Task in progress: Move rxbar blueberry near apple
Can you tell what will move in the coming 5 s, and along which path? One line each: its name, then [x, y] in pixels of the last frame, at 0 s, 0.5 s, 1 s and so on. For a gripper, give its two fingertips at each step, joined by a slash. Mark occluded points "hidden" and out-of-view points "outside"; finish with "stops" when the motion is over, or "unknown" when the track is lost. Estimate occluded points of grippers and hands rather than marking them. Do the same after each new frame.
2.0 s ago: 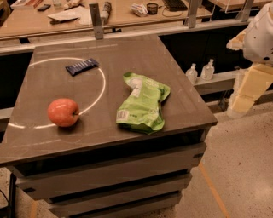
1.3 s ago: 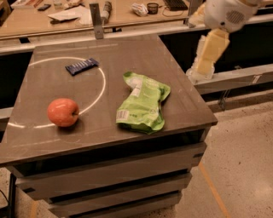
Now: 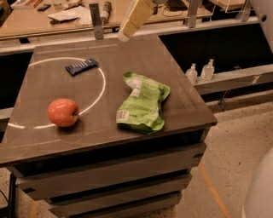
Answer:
robot gripper with yellow fingers: [122, 38]/[124, 0] [112, 38]/[117, 0] [100, 42]/[109, 4] [89, 49]/[101, 12] [84, 61]/[97, 24] [82, 70]/[93, 35] [80, 76]/[91, 41] [80, 78]/[88, 48] [81, 74]/[86, 54] [82, 70]/[83, 60] [82, 69]/[82, 62]

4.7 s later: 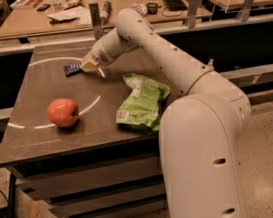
blue rxbar blueberry bar: [80, 68] [80, 68] [83, 68] [84, 67] [87, 70] stops
robot gripper with yellow fingers: [82, 69]/[82, 62] [82, 69]/[82, 62] [84, 68]/[84, 61] [86, 63]/[85, 58] [85, 57]/[84, 53] [84, 57]/[83, 54] [86, 59]/[85, 56] [88, 63]/[89, 56] [87, 72]/[95, 48] [89, 76]/[98, 47] [87, 78]/[96, 52]

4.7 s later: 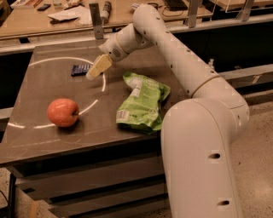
blue rxbar blueberry bar: [87, 70] [87, 70] [86, 71] [84, 72] [83, 72] [79, 63] [78, 59] [80, 62] [81, 67] [78, 74] [77, 78]
robot gripper with yellow fingers: [89, 77]/[99, 47] [87, 78]/[94, 56] [87, 77]/[90, 63] [87, 75]/[89, 64] [87, 75]/[89, 63] [84, 66]/[85, 55] [83, 63]/[84, 51] [86, 65]/[87, 53] [86, 70]/[87, 58] [83, 78]/[84, 64] [82, 82]/[84, 69]

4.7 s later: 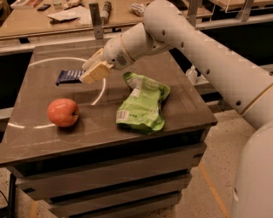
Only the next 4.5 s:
blue rxbar blueberry bar: [76, 77] [77, 79] [78, 81] [79, 85] [79, 88] [80, 91] [81, 91] [84, 96] stops
robot gripper with yellow fingers: [82, 80]/[84, 67] [83, 83]/[84, 69] [83, 85]/[85, 73] [84, 89]/[85, 76] [85, 92]/[86, 79] [86, 94]/[86, 82] [86, 94]/[87, 83] [87, 102]/[91, 75] [92, 103]/[96, 69] [95, 103]/[98, 66]

